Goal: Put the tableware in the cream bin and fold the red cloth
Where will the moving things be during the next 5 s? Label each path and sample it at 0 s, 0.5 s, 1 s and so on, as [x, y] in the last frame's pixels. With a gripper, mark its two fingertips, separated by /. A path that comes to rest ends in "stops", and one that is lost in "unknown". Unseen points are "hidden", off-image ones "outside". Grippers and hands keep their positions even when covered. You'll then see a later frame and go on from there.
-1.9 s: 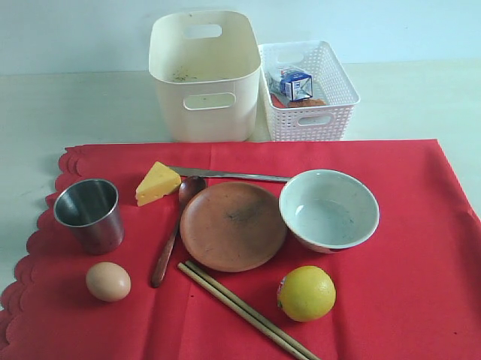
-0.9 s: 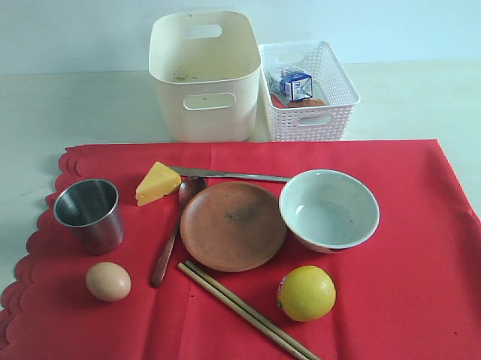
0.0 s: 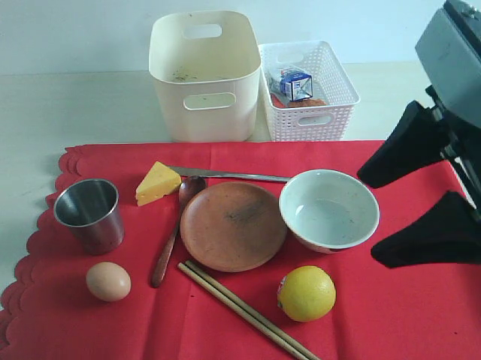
yellow lemon: [307, 293] [307, 293] [307, 293] [307, 294] [308, 296] [304, 287] [301, 267] [299, 237] [299, 195] [304, 146] [320, 72]
robot's right gripper: [381, 255]/[367, 181] [355, 311]/[332, 239] [350, 329]/[319, 263] [327, 325]/[303, 264] [312, 325]/[295, 266] [310, 322]/[297, 273] [304, 302]/[293, 250] [298, 274]/[292, 220] [295, 237]/[301, 180] [284, 175]/[310, 127] [294, 87]/[336, 54]

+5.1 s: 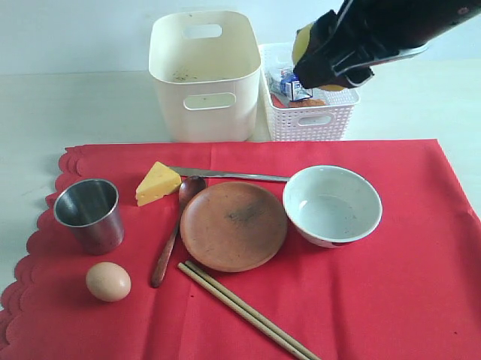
yellow lemon: [323, 57] [343, 46] [349, 69] [328, 67] [316, 78] [307, 94] [310, 97] [323, 110] stops
robot's right gripper: [299, 77]/[342, 46] [314, 60]/[356, 41] [322, 79]/[358, 68] [306, 69]/[338, 62] [291, 94]/[319, 91] [287, 97]/[314, 94] [286, 97]/[315, 94] [290, 70]/[323, 64] [297, 36]/[333, 33] outside outside

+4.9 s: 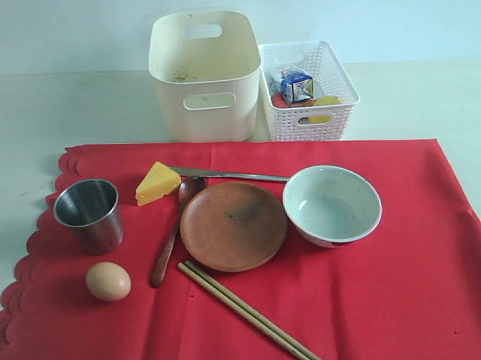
robot's right gripper: outside outside outside outside outside outside/[36, 41] outside/[66, 131] [59, 269]/[119, 213] [73, 304]/[122, 253] [82, 318]/[126, 271] [85, 313]/[126, 269]

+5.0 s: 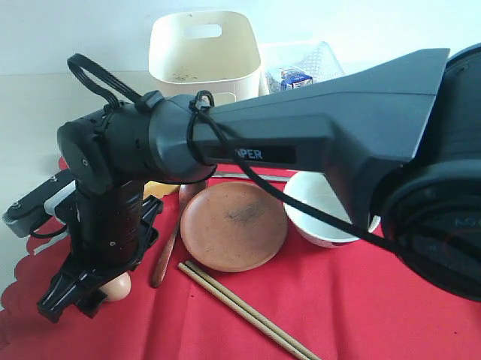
brown egg: [108, 281] [112, 280] [105, 259] [88, 208] hidden hidden hidden hidden hidden [311, 26] [306, 65]
robot's right gripper: [85, 313]/[125, 268] [100, 305]/[128, 274] [91, 288]/[121, 256] [62, 237]/[99, 203] [32, 155]/[80, 118] [101, 49]/[144, 14] outside outside outside [290, 28]/[318, 24] [288, 68]/[313, 62]

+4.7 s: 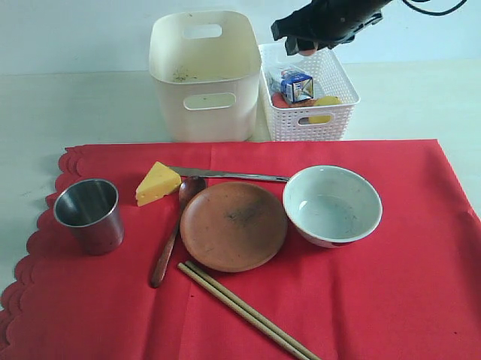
brown egg: [307, 47] [305, 80] [302, 98] [298, 108] [297, 113] stops
robot's right gripper: [287, 47]/[314, 43] [288, 84]/[312, 78] [288, 100]/[312, 94] [280, 99]/[319, 90] [284, 69]/[326, 60] [299, 18]/[348, 9] outside outside outside [144, 78]/[185, 38] [150, 139]/[184, 101]

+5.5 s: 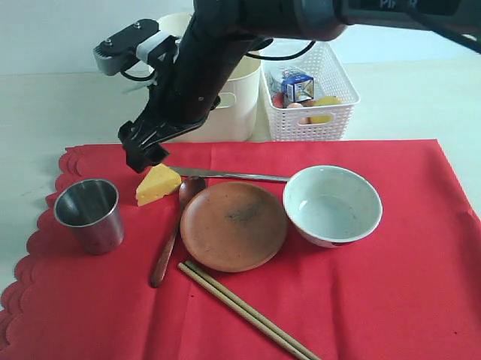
yellow cheese wedge: [157, 184] [157, 184] [157, 184] [159, 184] [164, 182] [157, 159] [145, 115] [138, 53] [134, 1] hidden hidden
robot's right gripper: [134, 165]/[177, 125] [144, 184]/[184, 145] [139, 192]/[179, 155] [129, 200]/[174, 168] [138, 197]/[172, 172] [129, 177]/[165, 153] [111, 131]/[152, 107] [94, 65]/[143, 41] outside outside outside

